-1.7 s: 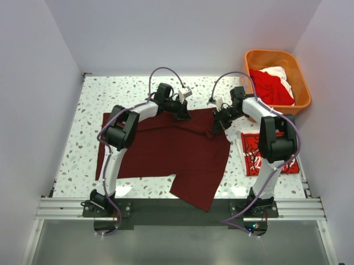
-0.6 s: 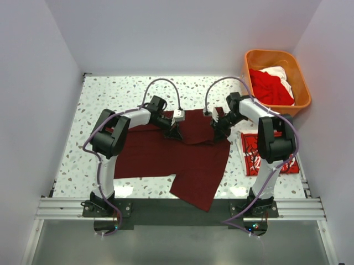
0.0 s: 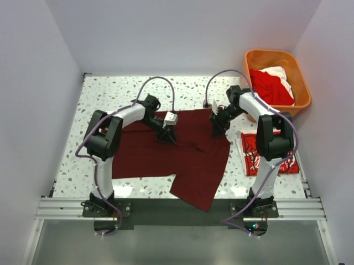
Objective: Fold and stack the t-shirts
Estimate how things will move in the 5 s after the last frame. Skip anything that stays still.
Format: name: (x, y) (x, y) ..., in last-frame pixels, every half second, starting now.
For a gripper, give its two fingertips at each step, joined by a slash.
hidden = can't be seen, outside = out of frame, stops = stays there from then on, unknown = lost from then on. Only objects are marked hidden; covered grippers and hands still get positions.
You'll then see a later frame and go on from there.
dark red t-shirt: (170, 151) (170, 151) (170, 151) (170, 151) (170, 151) (170, 151) (170, 151) (168, 144) (164, 127) stops
robot's left gripper: (176, 140)/(175, 143) (174, 132)/(174, 137) (179, 144)/(177, 149) (180, 144)/(179, 145) (177, 149)/(177, 149) (161, 125)/(161, 131) (118, 120)/(122, 122) (109, 116)/(113, 117) (109, 100)/(115, 101) (101, 91)/(112, 97) (113, 134)/(118, 142)
robot's right gripper: (212, 137)/(213, 134) (203, 134)/(204, 132) (203, 144)/(204, 142) (203, 144)/(205, 143) (204, 144)/(205, 143) (205, 137)/(207, 135) (212, 119)/(215, 118) (216, 112)/(219, 110) (211, 99)/(218, 93) (210, 118)/(217, 107) (208, 164)/(209, 156)

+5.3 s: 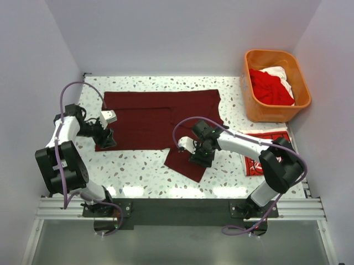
dark red t-shirt: (164, 127) (164, 127) (164, 125) (164, 125) (164, 125) (164, 125) (163, 121) (162, 116) (160, 114) stops
robot's left gripper: (112, 136)/(117, 144) (107, 138)/(111, 145) (103, 144)/(103, 149) (100, 149)/(100, 154) (100, 150)/(100, 150) (98, 148)/(98, 148) (99, 134)/(99, 134) (100, 125)/(100, 125) (99, 119)/(99, 119) stops
robot's right gripper: (203, 167)/(205, 159) (204, 164)/(204, 163) (203, 157)/(203, 157) (205, 155)/(205, 155) (206, 156)/(206, 156) (209, 153)/(209, 153) (209, 136)/(209, 136) (208, 120)/(208, 120) (206, 111)/(206, 111) (205, 107)/(205, 107) (205, 102)/(205, 102)

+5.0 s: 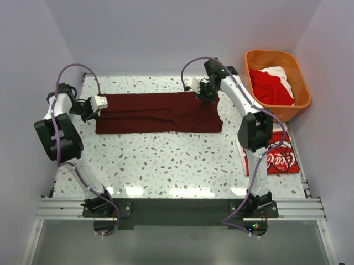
robot's left gripper: (99, 118)/(99, 118) (101, 117)/(101, 117) (102, 117)/(102, 117) (103, 117)/(103, 117) (102, 113)/(103, 115) (96, 114)/(100, 117) (98, 127)/(104, 128) (98, 129)/(103, 129) (100, 131)/(100, 131) (99, 132)/(103, 133) (124, 122)/(126, 124)
robot's right gripper: (205, 102)/(205, 102) (204, 101)/(204, 101) (205, 100)/(205, 100) (204, 100)/(204, 100) (204, 99)/(204, 97) (211, 105)/(216, 98) (216, 120)/(223, 117) (216, 126)/(220, 124) (221, 124)/(221, 124) (221, 117)/(225, 113) (205, 111)/(207, 108)

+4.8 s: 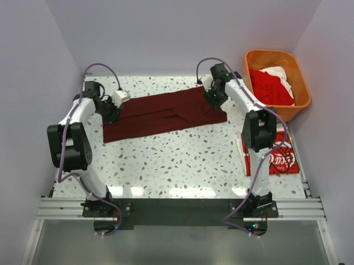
robot's left gripper: (117, 118)/(119, 121) (125, 125)/(126, 128) (166, 108)/(166, 114) (181, 112)/(180, 117) (185, 116)/(183, 120) (184, 118)/(184, 118) (180, 113)/(180, 113) (177, 113)/(177, 113) (160, 101)/(160, 106) (136, 115)/(136, 117) (131, 131)/(131, 132)
robot's right gripper: (213, 110)/(217, 106) (202, 117)/(204, 115) (211, 104)/(215, 102) (213, 110)/(217, 109) (214, 112)/(218, 111) (215, 114)/(218, 113) (217, 116)/(220, 115) (217, 116)/(220, 115) (216, 114)/(219, 113) (200, 109)/(200, 108) (199, 99)/(200, 99)

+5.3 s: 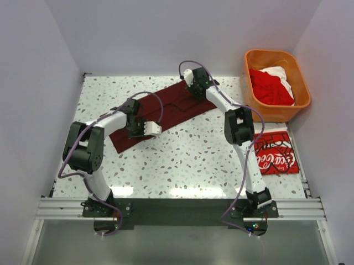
dark red t-shirt: (163, 114) (172, 133) (172, 134) (165, 132) (161, 130) (160, 130) (160, 130) (163, 126) (168, 124) (169, 128) (169, 129)
robot's left gripper: (139, 137)/(139, 138) (171, 170)/(171, 170) (168, 127)/(169, 129) (143, 123)/(145, 125) (145, 138)/(147, 141) (146, 119)/(148, 121) (148, 115)/(151, 116) (151, 112)/(153, 113) (157, 110)/(159, 111) (157, 116)/(160, 118) (147, 114)/(148, 126)
robot's right gripper: (197, 95)/(199, 93) (210, 79)/(214, 75) (211, 104)/(213, 103) (195, 96)/(196, 94) (178, 87)/(182, 81) (177, 85)/(182, 79) (176, 111)/(180, 107) (184, 107)/(188, 104) (189, 104)/(193, 100) (188, 113)/(196, 105) (193, 121)/(198, 108)

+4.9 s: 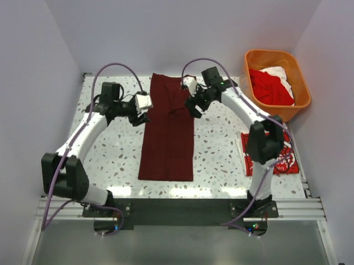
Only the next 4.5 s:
robot's left gripper: (148, 109)/(151, 121) (143, 172)/(137, 182) (141, 180)/(136, 187) (144, 174)/(140, 181) (146, 172)/(142, 178) (146, 176)/(142, 183) (148, 180)/(148, 180) (149, 174)/(144, 183) (147, 178)/(145, 181) (148, 175)/(148, 176)
robot's right gripper: (191, 116)/(197, 105) (202, 182)/(197, 169) (194, 188)/(188, 177) (191, 184)/(186, 175) (189, 183)/(186, 176) (186, 182)/(183, 175) (184, 178)/(184, 178) stops

